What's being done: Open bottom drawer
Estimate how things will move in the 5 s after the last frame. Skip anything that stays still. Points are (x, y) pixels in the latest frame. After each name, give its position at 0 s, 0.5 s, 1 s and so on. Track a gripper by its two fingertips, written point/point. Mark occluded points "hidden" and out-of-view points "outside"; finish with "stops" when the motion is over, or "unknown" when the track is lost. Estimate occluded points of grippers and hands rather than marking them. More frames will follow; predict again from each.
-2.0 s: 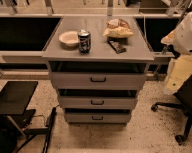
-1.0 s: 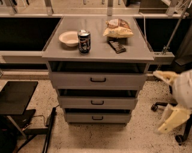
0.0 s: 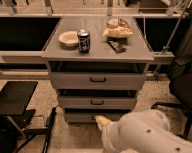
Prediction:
robot gripper with yellow fingers: (96, 117)/(102, 152) (95, 121)/(101, 152) (97, 118)/(104, 152) (107, 106)/(112, 143) (111, 101)/(114, 136) (113, 101)/(115, 135) (114, 102)/(116, 136) (115, 111)/(116, 146) (122, 123)/(119, 152) (126, 129)/(119, 152) (124, 129)/(115, 152)

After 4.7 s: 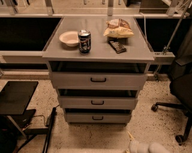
robot gripper with yellow fingers: (128, 131)/(119, 152) (122, 128)/(113, 151) (115, 125)/(108, 149) (111, 121)/(103, 146) (109, 117)/(101, 141) (113, 113)/(104, 134) (116, 109)/(107, 126) (116, 109)/(106, 126) (115, 110)/(104, 125) (116, 109)/(105, 125) (118, 109)/(106, 126)

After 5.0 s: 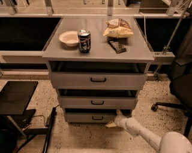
robot gripper with yellow fingers: (118, 109)/(106, 126) (118, 109)/(106, 125) (120, 109)/(108, 124) (116, 109)/(109, 120) (115, 110)/(109, 118) (114, 111)/(110, 117) (113, 111)/(110, 117) (113, 113)/(109, 119) stops

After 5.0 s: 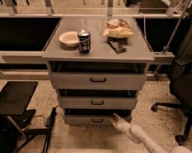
robot gripper with yellow fingers: (114, 114)/(110, 119) (114, 114)/(110, 120) (114, 114)/(107, 123) (118, 112)/(105, 128) (119, 110)/(106, 127) (121, 109)/(107, 124) (121, 108)/(107, 123) (120, 107)/(107, 121) (119, 106)/(106, 119) (118, 108)/(106, 123) (117, 109)/(107, 124)

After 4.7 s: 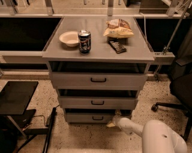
robot gripper with yellow fingers: (118, 109)/(107, 126) (117, 109)/(107, 124) (115, 110)/(108, 120) (114, 110)/(108, 120) (113, 111)/(108, 120) (113, 112)/(108, 121) (113, 113)/(108, 122) (113, 114)/(108, 123) (113, 115)/(108, 123) (112, 116)/(108, 124) (112, 117)/(108, 125)

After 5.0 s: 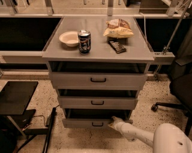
gray drawer with black handle: (97, 119) (97, 119) (97, 120) (97, 121) (97, 121) (97, 122) (97, 122) (98, 123) (98, 123) (97, 125) (98, 125)
robot gripper with yellow fingers: (112, 117)/(108, 125) (112, 118)/(108, 126) (112, 120)/(108, 128) (112, 121)/(108, 129) (112, 122)/(108, 130) (112, 123)/(108, 131) (112, 124)/(108, 132) (112, 125)/(108, 133) (112, 126)/(108, 134) (112, 128)/(107, 136) (112, 128)/(107, 137)

